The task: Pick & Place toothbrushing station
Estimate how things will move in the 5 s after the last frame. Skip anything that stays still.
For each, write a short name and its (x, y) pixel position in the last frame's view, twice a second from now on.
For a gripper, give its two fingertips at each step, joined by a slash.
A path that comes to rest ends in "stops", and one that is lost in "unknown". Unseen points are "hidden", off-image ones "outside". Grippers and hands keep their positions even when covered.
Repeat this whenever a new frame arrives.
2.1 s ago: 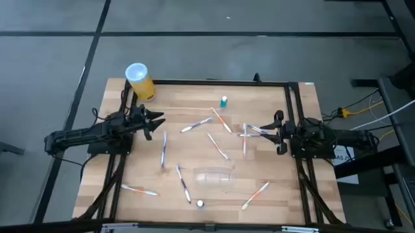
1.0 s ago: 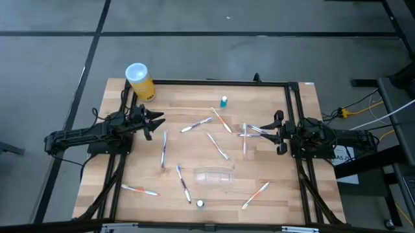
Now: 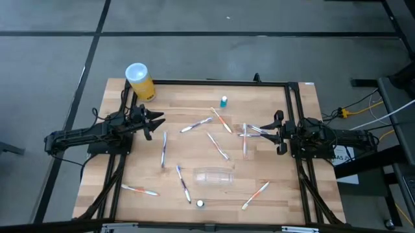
robot's left gripper: (164, 114)/(166, 120) (164, 114)/(166, 120) (162, 108)/(162, 110) (165, 122)/(163, 122) (162, 109)/(161, 109) (164, 112)/(163, 113) (145, 98)/(140, 103) (164, 93)/(167, 96) (181, 107)/(185, 111) (189, 114)/(192, 119) (209, 104)/(211, 110)
robot's right gripper: (260, 135)/(260, 128) (260, 135)/(260, 128) (260, 135)/(260, 128) (261, 126)/(262, 120) (264, 123)/(263, 119) (280, 116)/(274, 116) (284, 107)/(278, 103) (253, 116)/(257, 113) (245, 128)/(250, 126) (251, 125)/(255, 124) (255, 121)/(259, 120)

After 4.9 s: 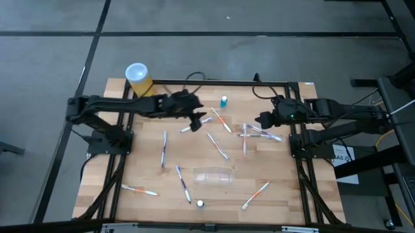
small teal bottle with white cap: (224, 102) (224, 102) (224, 102) (224, 102) (224, 102) (224, 102) hidden (207, 133) (208, 144) (210, 155) (211, 165)
robot's left gripper: (205, 106)/(207, 113) (222, 100)/(225, 107) (224, 95)/(228, 102) (223, 95)/(227, 102) (222, 94)/(226, 101) (225, 100)/(226, 103) (222, 95)/(224, 97) (210, 114)/(210, 117) (209, 140)/(210, 143) (214, 159)/(215, 163) (213, 163)/(214, 167)
robot's right gripper: (255, 120)/(259, 120) (255, 121)/(259, 120) (253, 119)/(257, 117) (252, 120)/(256, 118) (252, 120)/(255, 119) (251, 120)/(255, 119) (249, 118)/(252, 116) (250, 116)/(253, 114) (250, 115)/(253, 114) (247, 128)/(249, 126) (247, 135)/(249, 132)

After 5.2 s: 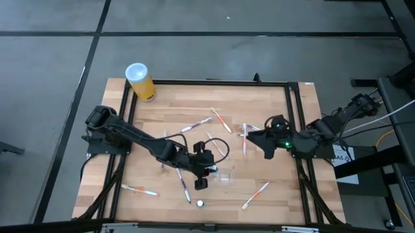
robot's left gripper: (214, 166)/(215, 170) (214, 171)/(214, 175) (214, 169)/(214, 173) (214, 168)/(215, 172) (214, 166)/(215, 172) (209, 162)/(210, 166) (194, 162)/(195, 167) (184, 198)/(184, 205) (195, 194)/(195, 205) (198, 200)/(197, 210) (202, 198)/(202, 209)
robot's right gripper: (246, 138)/(248, 134) (250, 141)/(251, 137) (252, 144)/(253, 140) (252, 149)/(253, 144) (252, 150)/(253, 145) (251, 150)/(252, 145) (245, 160)/(246, 155) (245, 163)/(246, 158) (251, 174)/(250, 168) stops

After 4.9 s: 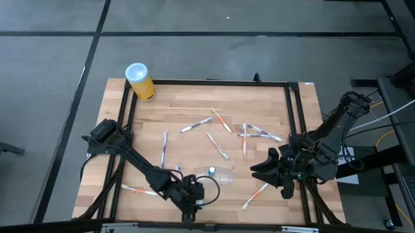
small teal bottle with white cap: (200, 204) (202, 204) (208, 198) (214, 181) (217, 180) (213, 176) (212, 175) (213, 176) (214, 177) stops
robot's left gripper: (201, 198)/(202, 208) (201, 202)/(202, 207) (212, 192)/(213, 196) (215, 177)/(216, 181) (217, 177)/(218, 181) (213, 172)/(214, 176) (211, 171)/(212, 175) (210, 177)/(211, 181) (211, 175)/(212, 184) (211, 176)/(212, 183) (180, 174)/(183, 179)

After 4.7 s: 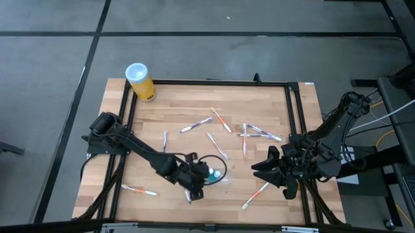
robot's left gripper: (204, 173)/(205, 180) (175, 176)/(181, 180) (170, 176)/(176, 176) (174, 173)/(180, 173) (175, 171)/(181, 171) (182, 172)/(187, 171) (182, 177)/(187, 177) (180, 180)/(185, 180) (173, 180)/(178, 179) stops
robot's right gripper: (254, 174)/(251, 168) (255, 172)/(252, 166) (261, 176)/(258, 169) (266, 178)/(263, 171) (266, 177)/(263, 170) stops

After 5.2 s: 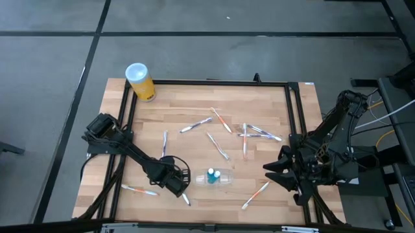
purple and white toothbrush: (180, 189) (180, 181) (189, 161) (189, 160) (189, 160) (189, 159) (189, 157) stops
robot's left gripper: (175, 179)/(178, 178) (180, 167)/(181, 167) (188, 149)/(188, 149) (185, 151)/(186, 151) (182, 150)/(189, 151) (185, 150)/(190, 150) (185, 146)/(186, 146) (190, 145)/(190, 145) (190, 154)/(190, 154) (185, 154)/(190, 155) (184, 156)/(186, 157)

